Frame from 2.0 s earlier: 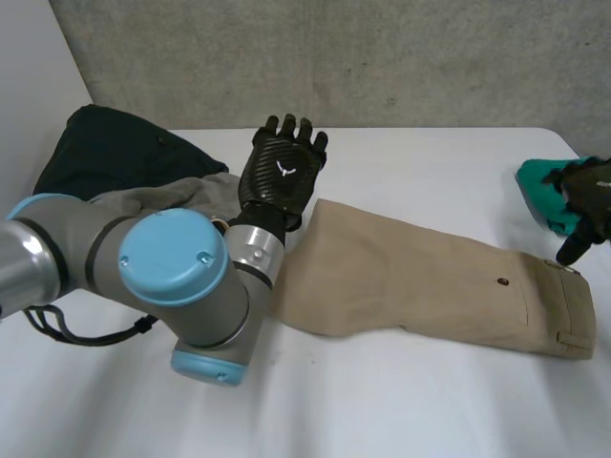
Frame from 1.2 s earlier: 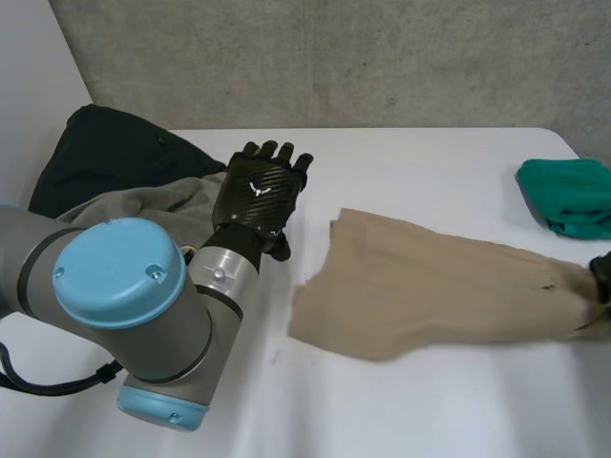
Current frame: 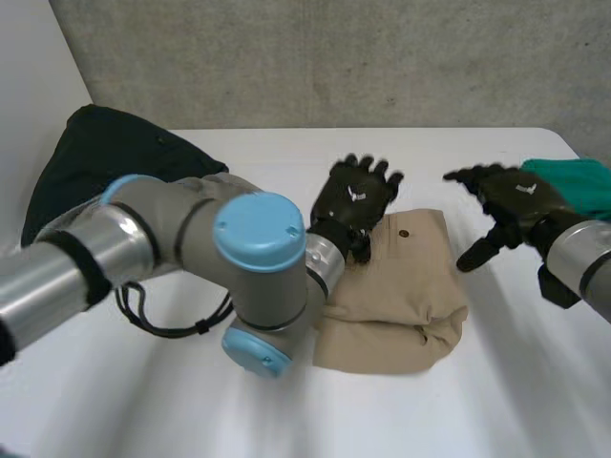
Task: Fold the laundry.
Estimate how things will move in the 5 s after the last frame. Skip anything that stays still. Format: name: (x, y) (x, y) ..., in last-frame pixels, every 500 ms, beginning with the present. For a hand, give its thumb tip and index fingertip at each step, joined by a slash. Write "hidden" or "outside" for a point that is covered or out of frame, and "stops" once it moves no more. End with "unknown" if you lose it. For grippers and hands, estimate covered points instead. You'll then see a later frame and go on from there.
khaki shorts: (390, 294) (390, 296) (390, 298) (390, 292) (401, 253) (439, 201) (489, 192) (540, 182) (571, 178) (573, 182) (574, 186)
left robot hand: (363, 260)/(399, 175) (350, 246)/(391, 153) (355, 237)/(405, 138) (373, 237)/(428, 141) (367, 236)/(420, 140) (363, 229)/(414, 130) (360, 232)/(410, 133) (357, 234)/(405, 136) (324, 232)/(367, 140) (248, 223)/(280, 148) (171, 214)/(193, 156)
right robot hand: (462, 266)/(445, 177) (464, 273)/(437, 181) (442, 315)/(405, 223) (410, 354)/(372, 268) (426, 283)/(402, 217) (464, 215)/(450, 168) (520, 200)/(509, 158) (577, 185)/(568, 149) (595, 180)/(584, 137) (555, 188)/(534, 123) (515, 196)/(484, 108)

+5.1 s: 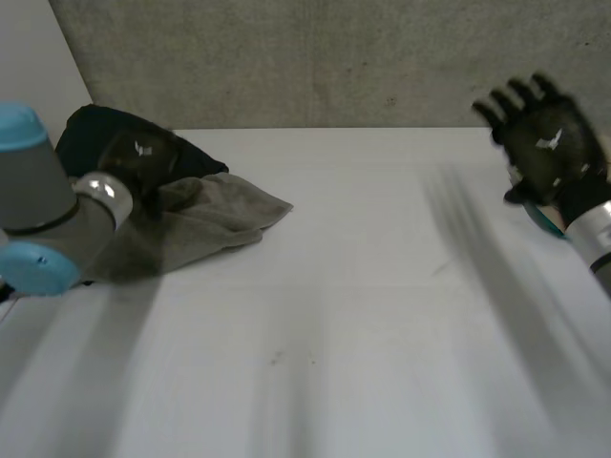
grey towel: (153, 229) (273, 256) (359, 306) (365, 328) (369, 324) (355, 252) (354, 242) (358, 255) (363, 265) stops
left robot hand: (156, 212)/(176, 157) (278, 282)/(312, 238) (308, 286)/(348, 209) (237, 341)/(266, 249) (267, 348)/(287, 271) (270, 197)/(282, 134) (326, 257)/(354, 196) (336, 319)/(376, 249) (278, 303)/(310, 224) (261, 304)/(286, 226) (259, 301)/(281, 224)
right robot hand: (507, 198)/(475, 105) (537, 240)/(507, 150) (503, 244)/(461, 156) (378, 278)/(330, 220) (397, 247)/(368, 208) (422, 150)/(401, 105) (473, 212)/(449, 153) (484, 276)/(445, 211) (439, 277)/(388, 231) (425, 283)/(382, 251) (426, 296)/(377, 254)

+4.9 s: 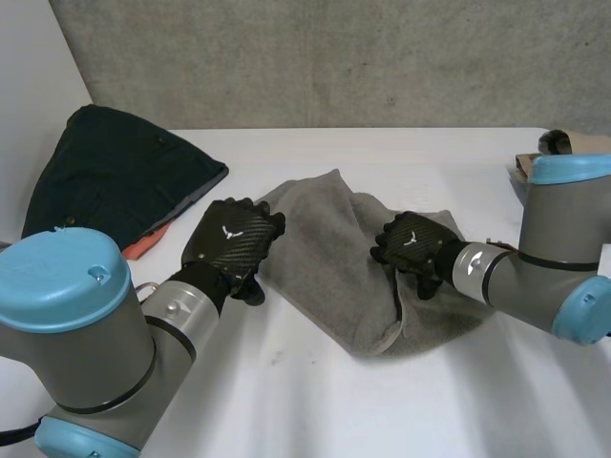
grey towel: (363, 265) (363, 265) (377, 227) (410, 178) (427, 198) (427, 196) (421, 184) (380, 172) (353, 177) (344, 201) (339, 227)
left robot hand: (259, 301)/(282, 223) (258, 303)/(281, 226) (251, 307)/(273, 232) (246, 280)/(260, 224) (244, 249)/(252, 197) (237, 265)/(245, 206) (233, 213)/(240, 181) (196, 112)/(205, 74) (191, 188)/(204, 148) (189, 218)/(203, 178) (185, 225)/(199, 187)
right robot hand: (424, 296)/(374, 254) (432, 295)/(386, 255) (468, 188)/(437, 163) (530, 43)/(501, 14) outside (565, 18)/(543, 3) (571, 20)/(556, 7) (538, 55)/(526, 25) (511, 151)/(494, 113) (498, 232)/(474, 188) (490, 301)/(461, 253)

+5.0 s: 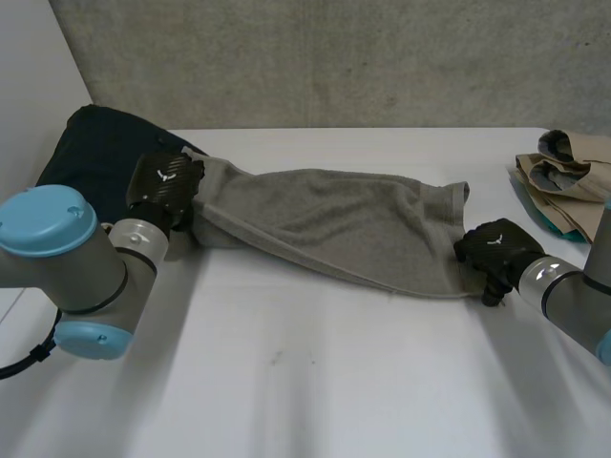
grey towel: (339, 227) (339, 220) (339, 212) (343, 260) (348, 47) (344, 218) (342, 226) (348, 233) (348, 236) (351, 238) (351, 269)
left robot hand: (186, 225)/(200, 186) (167, 233)/(179, 198) (149, 240)/(159, 209) (176, 235)/(192, 203) (156, 66)/(164, 31) (194, 270)/(210, 235) (165, 281)/(180, 249) (169, 297)/(187, 259) (177, 306)/(194, 272) (181, 292)/(199, 262) (164, 289)/(185, 258)
right robot hand: (489, 302)/(459, 254) (524, 266)/(497, 223) (560, 230)/(535, 192) (554, 244)/(521, 205) (567, 39)/(560, 13) (522, 253)/(498, 218) (524, 279)/(496, 241) (572, 292)/(534, 250) (566, 297)/(531, 255) (561, 304)/(525, 262) (566, 296)/(528, 255)

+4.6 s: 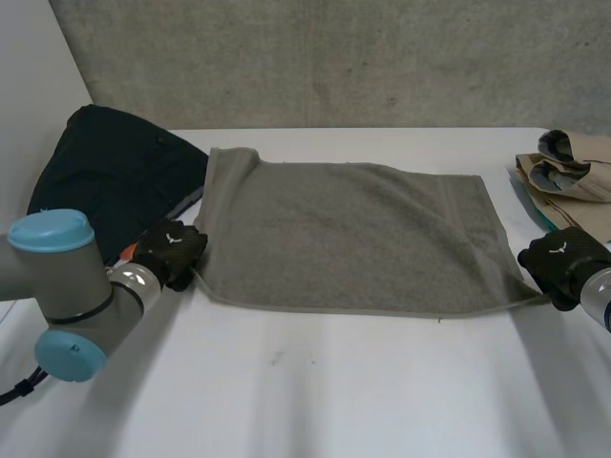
grey towel: (351, 239) (351, 278) (344, 293) (334, 279) (367, 283) (377, 292) (318, 295) (313, 300) (308, 307) (304, 315) (302, 316)
left robot hand: (182, 287)/(200, 258) (158, 289)/(180, 258) (156, 276)/(178, 234) (173, 270)/(195, 204) (171, 293)/(196, 213) (171, 292)/(195, 208) (187, 287)/(213, 199) (224, 293)/(250, 204) (246, 320)/(260, 232) (268, 348)/(270, 260) (267, 312)/(296, 221)
right robot hand: (559, 305)/(524, 263) (568, 293)/(529, 252) (543, 253)/(509, 207) (510, 246)/(482, 189) (531, 309)/(496, 247) outside (319, 330)/(295, 295) (417, 333)/(384, 283) (380, 339)/(346, 275) (344, 345)/(307, 266) (359, 340)/(316, 265)

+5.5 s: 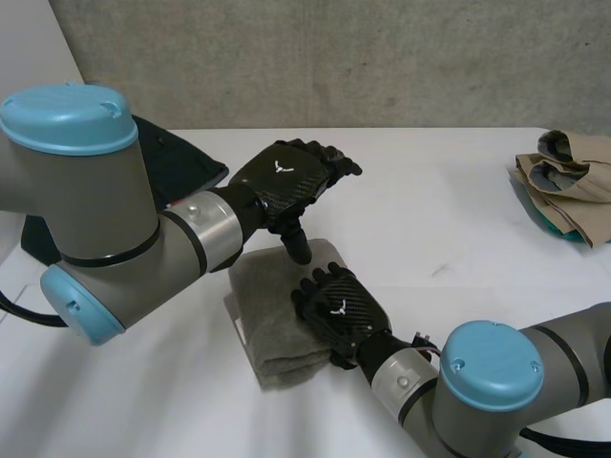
khaki shorts: (575, 187) (575, 187) (575, 187) (575, 187) (575, 187) (575, 187) (574, 190) (573, 196) stops
grey towel: (294, 313) (321, 290) (368, 272) (370, 277) (368, 276) (458, 137) (533, 74) (558, 122) (579, 160) stops
dark green shorts: (115, 187) (115, 187) (115, 187) (115, 187) (115, 187) (115, 187) (115, 187) (115, 187) (115, 188) (128, 183) (177, 155)
left robot hand: (304, 260)/(360, 172) (300, 263)/(354, 174) (293, 261)/(346, 172) (293, 273)/(346, 185) (293, 277)/(347, 190) (296, 266)/(350, 177) (283, 226)/(331, 128) (258, 174)/(296, 63) (212, 146)/(238, 44) (125, 191)/(140, 159) (199, 134)/(216, 91)
right robot hand: (335, 361)/(295, 298) (358, 311)/(323, 261) (403, 279)/(373, 229) (416, 318)/(386, 258) (416, 313)/(385, 264) (504, 163)/(481, 120) outside outside outside (482, 248)/(445, 159) (517, 249)/(490, 156)

